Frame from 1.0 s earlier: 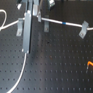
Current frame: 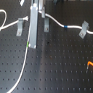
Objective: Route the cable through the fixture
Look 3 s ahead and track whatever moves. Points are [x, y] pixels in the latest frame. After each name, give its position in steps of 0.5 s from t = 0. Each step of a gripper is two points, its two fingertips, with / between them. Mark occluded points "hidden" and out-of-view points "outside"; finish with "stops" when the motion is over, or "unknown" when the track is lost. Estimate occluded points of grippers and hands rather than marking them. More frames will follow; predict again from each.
white cable with colored bands: [40, 12] [40, 9] [41, 9] [41, 10] [41, 12] [40, 14] [37, 16]
robot gripper: [43, 17]/[43, 13] [44, 13]/[44, 10] [44, 12]/[44, 8] [45, 13]/[44, 10] [45, 15]/[44, 11] [43, 17]/[43, 14] [41, 20]/[41, 16]

